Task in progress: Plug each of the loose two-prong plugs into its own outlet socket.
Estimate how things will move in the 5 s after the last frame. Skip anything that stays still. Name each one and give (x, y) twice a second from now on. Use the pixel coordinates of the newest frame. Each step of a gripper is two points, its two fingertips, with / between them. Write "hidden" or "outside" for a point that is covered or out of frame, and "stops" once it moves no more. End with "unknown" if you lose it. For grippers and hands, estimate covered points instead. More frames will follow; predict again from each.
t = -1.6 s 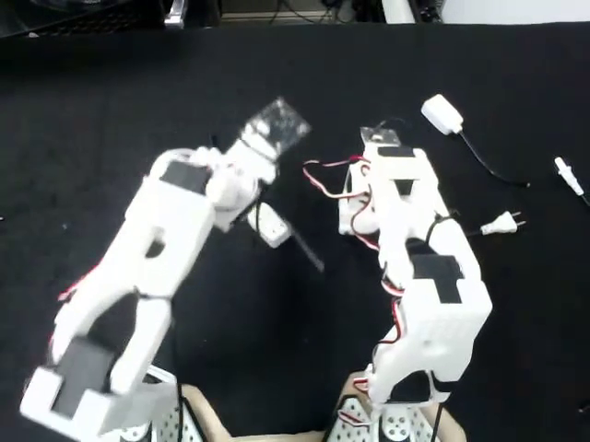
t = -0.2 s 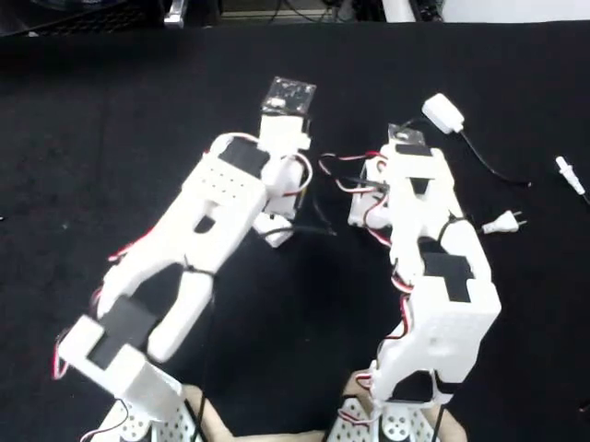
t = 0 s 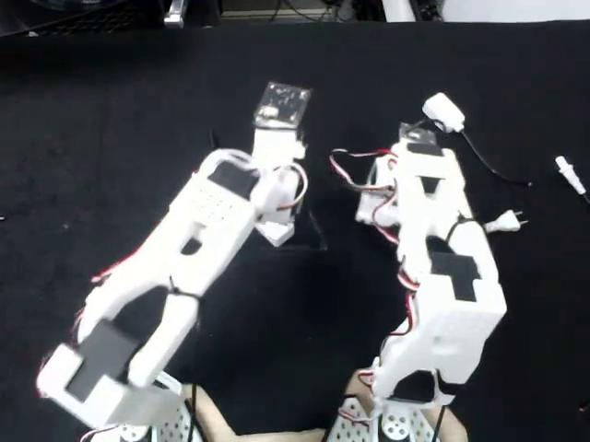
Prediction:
left gripper: (257, 202)/(289, 204) (264, 210)/(291, 213) (270, 219)/(293, 221) (276, 221)/(294, 223) (283, 223)/(298, 225) (286, 228)/(299, 231) (271, 223)/(283, 226) (266, 221)/(278, 225) (241, 210)/(253, 213) (217, 202)/(230, 203) (223, 196)/(236, 197)

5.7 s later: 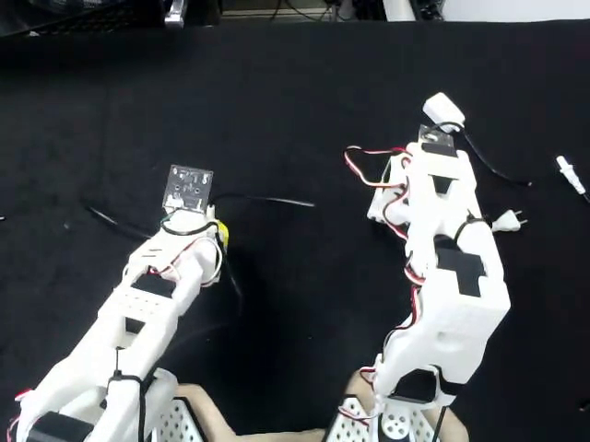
white two-prong plug with black cord: (208, 221) (208, 206) (208, 205) (199, 181) (213, 185) (222, 192) (228, 198) (237, 202) (242, 204) hidden hidden
left gripper: (204, 217)/(217, 219) (205, 202)/(218, 203) (205, 199)/(218, 200) (196, 171)/(209, 171) (213, 173)/(230, 173) (222, 181)/(239, 182) (227, 187)/(245, 189) (235, 192)/(251, 196) (246, 198)/(261, 204) (254, 203)/(270, 210) (252, 205)/(268, 212)
right gripper: (407, 189)/(418, 191) (407, 189)/(418, 191) (407, 189)/(418, 191) (406, 189)/(417, 191) (402, 182)/(413, 183) (362, 172)/(374, 170) (318, 169)/(330, 164) (292, 194)/(302, 187) (273, 205)/(283, 197) (268, 200)/(278, 192) (256, 217)/(265, 209)

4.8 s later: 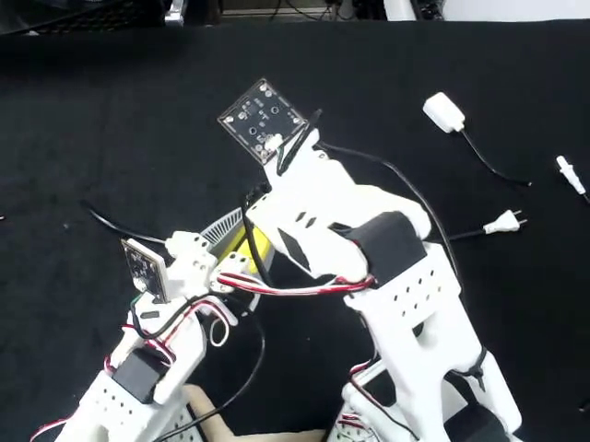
white two-prong plug with black cord: hidden hidden hidden hidden hidden hidden hidden (230, 227) (213, 235) (191, 245) (191, 240)
left gripper: (254, 203)/(269, 210) (251, 208)/(266, 215) (249, 213)/(265, 220) (253, 214)/(268, 221) (250, 219)/(266, 226) (263, 221)/(279, 229) (265, 223)/(281, 232) (240, 212)/(256, 216) (214, 220)/(230, 223) (189, 235)/(205, 237) (186, 232)/(201, 235)
right gripper: (266, 201)/(277, 193) (240, 242)/(247, 232) (289, 238)/(297, 227) (273, 229)/(281, 219) (264, 234)/(272, 224) (271, 219)/(280, 209) (271, 219)/(279, 210) (365, 190)/(377, 187) (384, 194)/(396, 194) (378, 210)/(389, 210) (378, 213)/(389, 213)

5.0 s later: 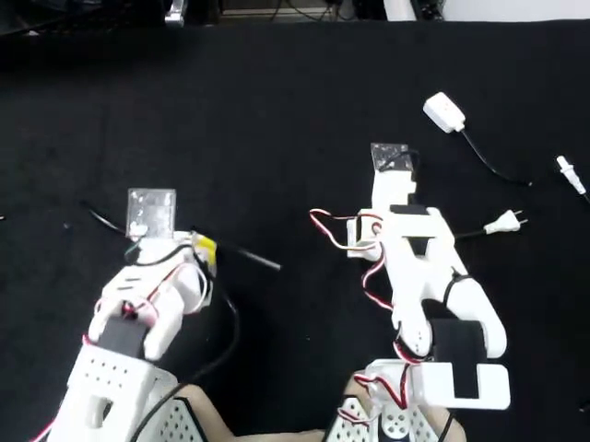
left gripper: (186, 232)/(201, 235) (187, 228)/(203, 230) (185, 227)/(200, 227) (188, 226)/(202, 227) (191, 225)/(205, 227) (194, 225)/(207, 227) (198, 227)/(211, 228) (199, 229)/(212, 231) (195, 234)/(209, 236) (192, 239)/(205, 240) (191, 239)/(205, 241)

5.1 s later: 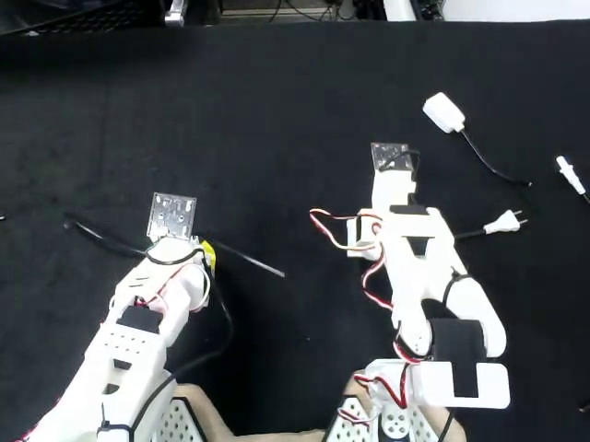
white outlet socket with black cord: hidden hidden (162, 236) (159, 219) (157, 208) stops
white two-prong plug with black cord: (194, 246) hidden (156, 215) (159, 199) (161, 189) stops
left gripper: (191, 239)/(205, 241) (183, 240)/(234, 246) (110, 223)/(161, 198) (58, 208)/(115, 159) (23, 225)/(79, 166) (35, 280)/(89, 243) (78, 302)/(136, 286) (83, 299)/(143, 280) stops
right gripper: (378, 213)/(389, 213) (378, 213)/(389, 213) (377, 213)/(388, 213) (376, 213)/(387, 213) (373, 213)/(384, 213) (363, 216)/(374, 214) (357, 217)/(368, 215) stops

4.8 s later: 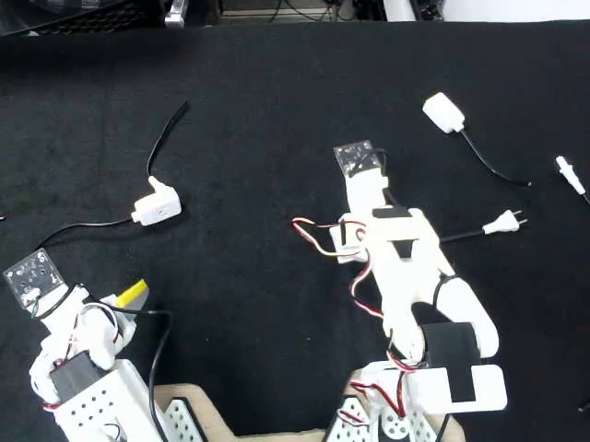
right gripper: (357, 217)/(368, 215) (357, 217)/(368, 215) (357, 217)/(368, 215) (357, 217)/(368, 215) (356, 217)/(367, 215) (356, 217)/(367, 215) (356, 217)/(367, 215) (356, 217)/(367, 215) (350, 212)/(361, 210) (283, 197)/(290, 190) (234, 188)/(238, 178)

